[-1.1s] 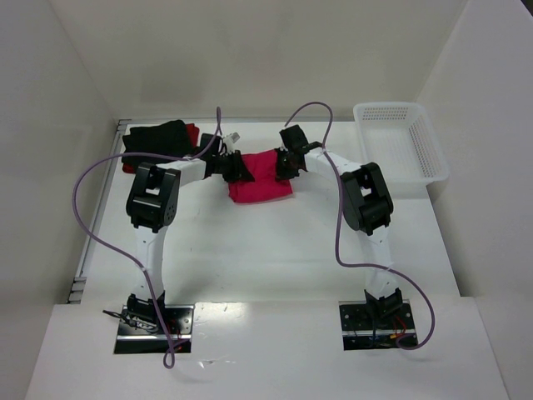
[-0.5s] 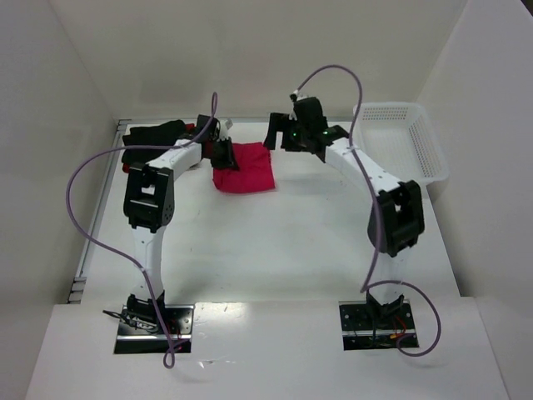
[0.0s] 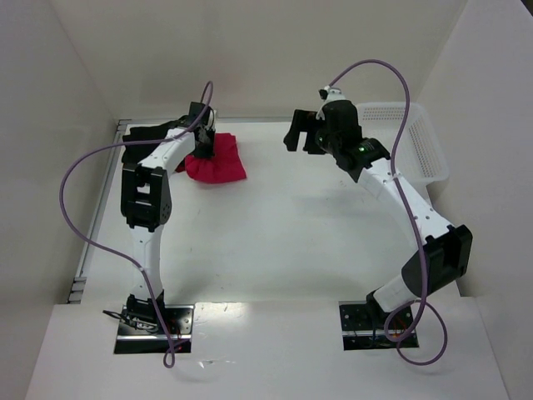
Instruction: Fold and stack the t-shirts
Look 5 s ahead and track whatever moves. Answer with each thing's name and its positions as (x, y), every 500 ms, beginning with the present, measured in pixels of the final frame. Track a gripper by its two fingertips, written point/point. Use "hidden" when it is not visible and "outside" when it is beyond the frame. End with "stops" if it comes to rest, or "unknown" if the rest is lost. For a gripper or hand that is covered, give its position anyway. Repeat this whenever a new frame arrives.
folded crimson t-shirt: (216, 158) (188, 140) (170, 137) (163, 137) (156, 139) stops
robot's left gripper: (207, 158)/(208, 158) (179, 130)/(180, 131) (161, 138)/(162, 138) (151, 138)/(152, 138) (136, 143)/(150, 141) (122, 138)/(147, 133) (179, 132)/(202, 130) (186, 156)/(202, 154) (167, 120)/(188, 114) (173, 150)/(181, 148) (167, 138)/(186, 133)
robot's right gripper: (286, 139)/(312, 141) (288, 150)/(315, 152) (288, 150)/(314, 153) (286, 153)/(312, 156) (285, 154)/(311, 157) (283, 154)/(309, 158) (270, 136)/(295, 139) (277, 132)/(303, 135) (277, 137)/(303, 140) stops

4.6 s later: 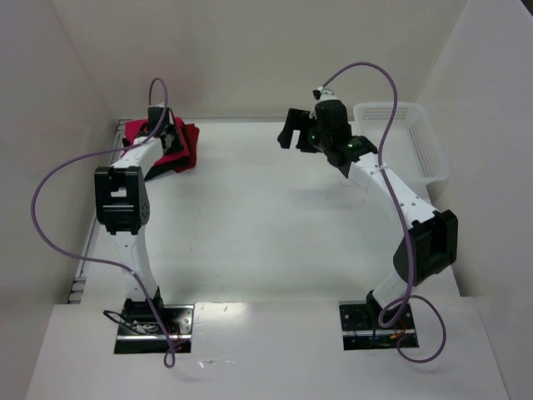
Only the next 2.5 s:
robot's left gripper: (173, 150)/(181, 148) (167, 138)/(186, 133) (142, 131)/(161, 123) (144, 139)/(165, 130) (119, 108)/(146, 97) (127, 179)/(155, 169)
robot's right gripper: (279, 138)/(305, 141) (280, 137)/(306, 140) (281, 141)/(307, 143) (284, 139)/(310, 142) (303, 132)/(330, 137) (339, 151)/(365, 161)

